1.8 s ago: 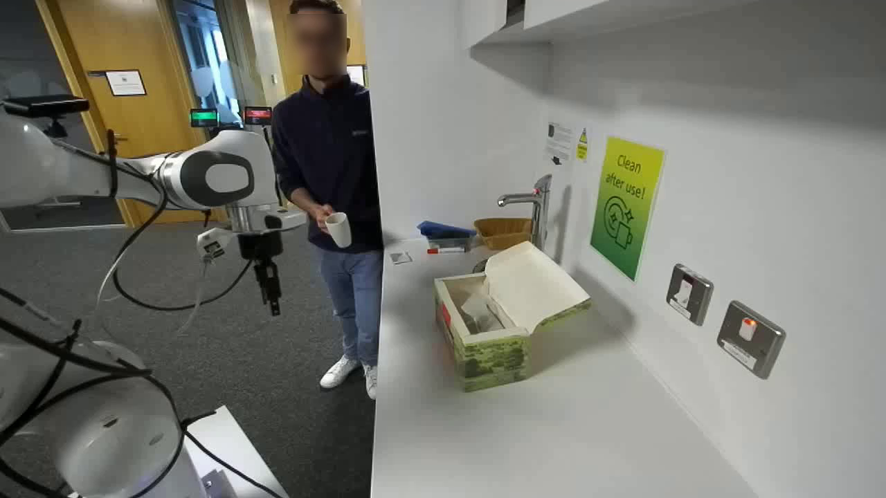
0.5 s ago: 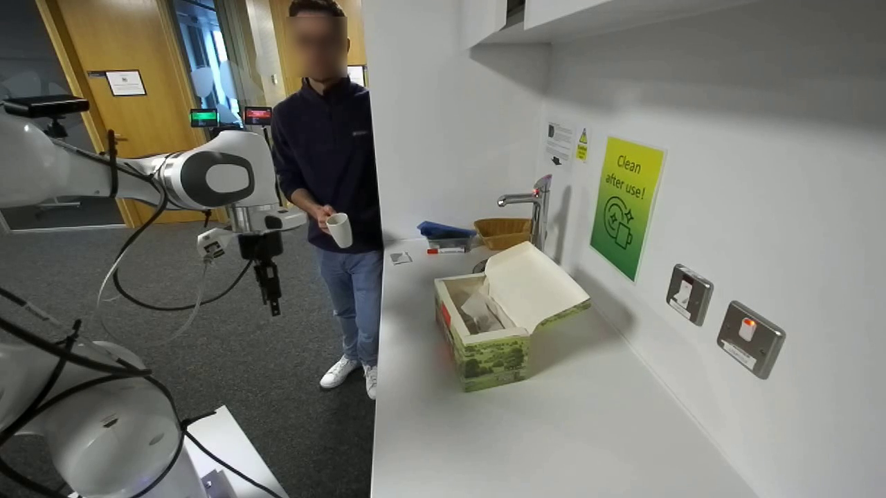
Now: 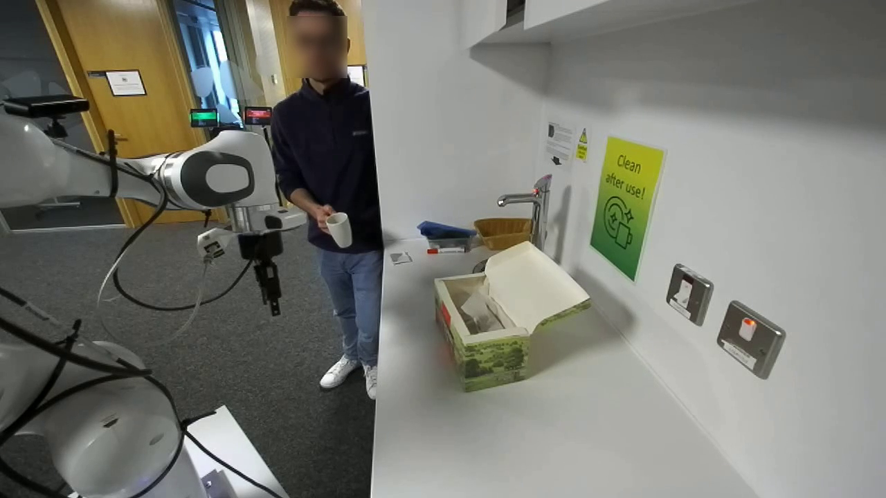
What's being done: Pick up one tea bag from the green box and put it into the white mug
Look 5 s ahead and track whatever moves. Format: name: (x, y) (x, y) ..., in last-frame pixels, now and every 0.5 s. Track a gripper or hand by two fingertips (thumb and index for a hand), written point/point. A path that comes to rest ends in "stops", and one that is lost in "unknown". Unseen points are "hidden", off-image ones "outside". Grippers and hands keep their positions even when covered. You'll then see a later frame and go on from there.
gripper: (278, 316)/(271, 303) (278, 316)/(271, 303) (278, 316)/(271, 303) (278, 316)/(271, 303) (278, 316)/(271, 303) (278, 316)/(271, 303) (278, 316)/(271, 304) (286, 318)/(280, 303) (292, 319)/(287, 303) (303, 312)/(299, 297) (313, 307)/(308, 292)

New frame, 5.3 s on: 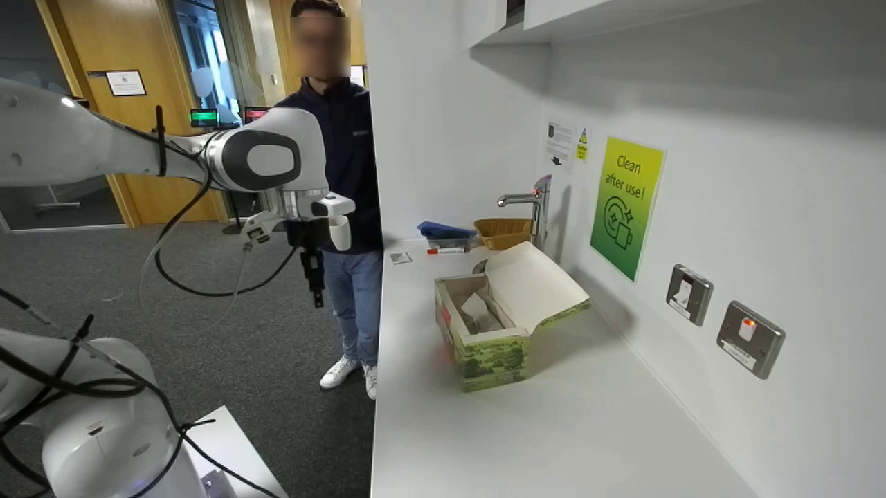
gripper: (321, 309)/(317, 293) (337, 297)/(332, 281) (353, 283)/(347, 267) (371, 270)/(364, 255) (386, 264)/(379, 250) (396, 269)/(388, 254) (402, 274)/(395, 258) (402, 275)/(395, 260) (402, 278)/(396, 262) (416, 284)/(409, 268) (423, 288)/(417, 272)

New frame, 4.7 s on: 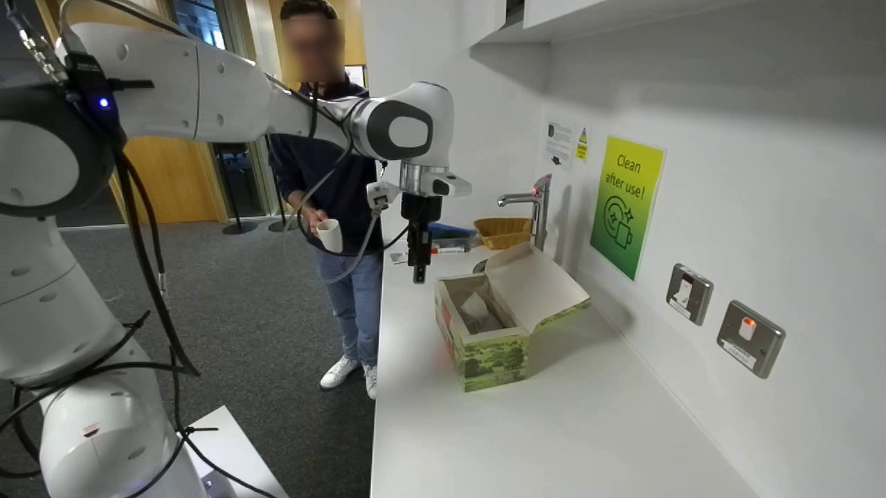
gripper: (420, 284)/(413, 268) (424, 291)/(417, 275) (429, 297)/(423, 281) (435, 297)/(429, 280) (446, 297)/(440, 280) (463, 291)/(455, 275) (466, 298)/(458, 283) (466, 306)/(458, 290) (465, 306)/(457, 290) (469, 308)/(462, 292) (474, 311)/(466, 296)

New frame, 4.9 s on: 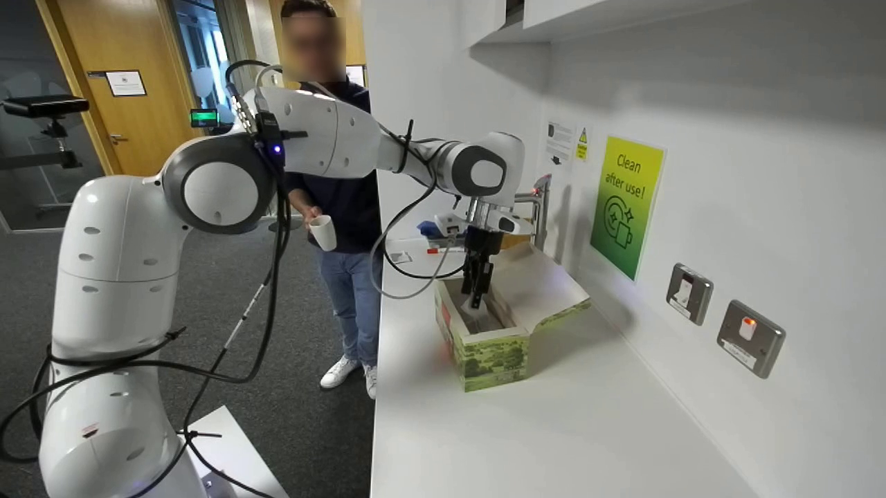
tea bag: (475, 307) (475, 308) (475, 308) (475, 307) (477, 303) (479, 299) (477, 285) (471, 270) (463, 259) (457, 252) (451, 245)
gripper: (473, 311)/(465, 296) (476, 311)/(468, 297) (477, 312)/(470, 299) (475, 309)/(473, 304) (478, 299)/(477, 299) (479, 294)/(479, 294) (476, 276)/(476, 276) (470, 263)/(470, 263) (460, 253)/(460, 252) (454, 248)/(454, 248) (449, 240)/(449, 239)

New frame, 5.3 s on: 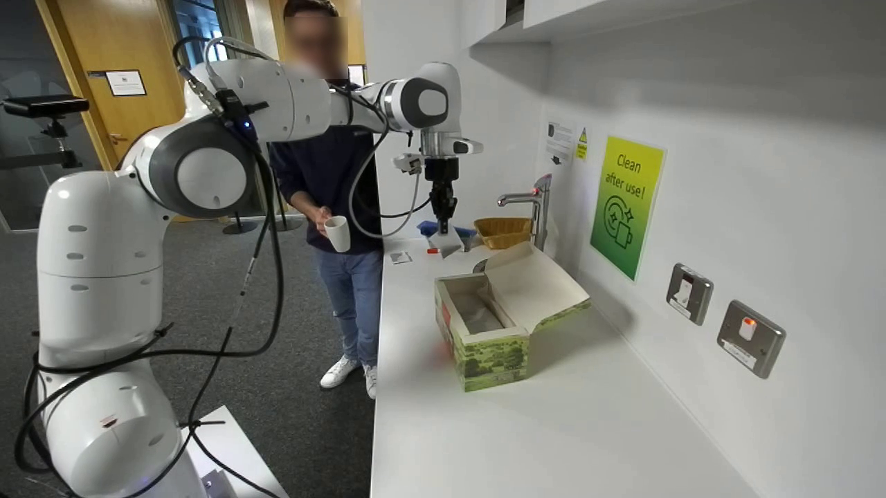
tea bag: (447, 242) (437, 238) (433, 234) (429, 230) (425, 227) (419, 225) (413, 224) (406, 224) (400, 224) (394, 225) (389, 227)
white mug: (336, 234) (338, 234) (339, 233) (340, 233) (343, 240) (348, 253) (352, 261) (357, 260) (361, 260) (366, 259) (372, 261)
human hand: (328, 217)/(325, 227) (329, 217)/(327, 227) (331, 217)/(328, 226) (332, 216)/(329, 226) (335, 223)/(332, 233) (340, 236)/(336, 246) (345, 242)/(341, 254) (350, 241)/(346, 252) (354, 240)/(349, 251) (359, 240)/(354, 251) (365, 242)/(360, 253)
gripper: (444, 237)/(444, 236) (434, 233)/(434, 233) (431, 230)/(430, 230) (428, 226)/(428, 226) (423, 221)/(423, 221) (417, 220)/(417, 220) (410, 219)/(410, 219) (404, 220)/(404, 220) (398, 219)/(398, 219) (392, 221)/(392, 221) (381, 223)/(381, 223)

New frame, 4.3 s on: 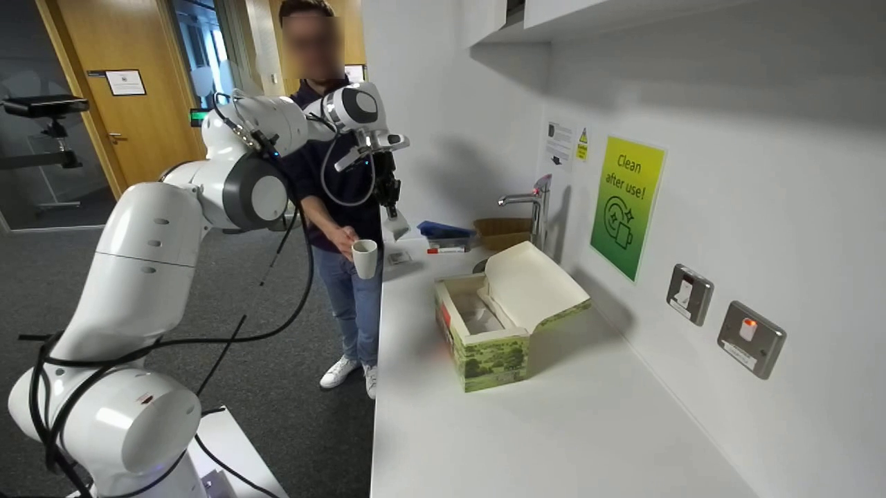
white mug: (364, 259) (370, 260) (376, 262) (382, 263) (384, 258) (385, 254) (381, 252) (347, 255) hidden hidden (194, 76)
human hand: (357, 239)/(352, 250) (363, 241)/(358, 252) (369, 243)/(365, 254) (375, 245)/(371, 256) (376, 242)/(372, 253) (377, 239)/(372, 250) (372, 235)/(369, 248) (338, 238)/(335, 249) outside outside (206, 68)/(208, 76)
gripper: (394, 220)/(394, 220) (385, 223)/(384, 223) (378, 224)/(378, 224) (379, 224)/(379, 224) (380, 224)/(379, 224) (384, 220)/(374, 225) (390, 216)/(375, 222) (404, 214)/(390, 221) (412, 212)/(398, 218) stops

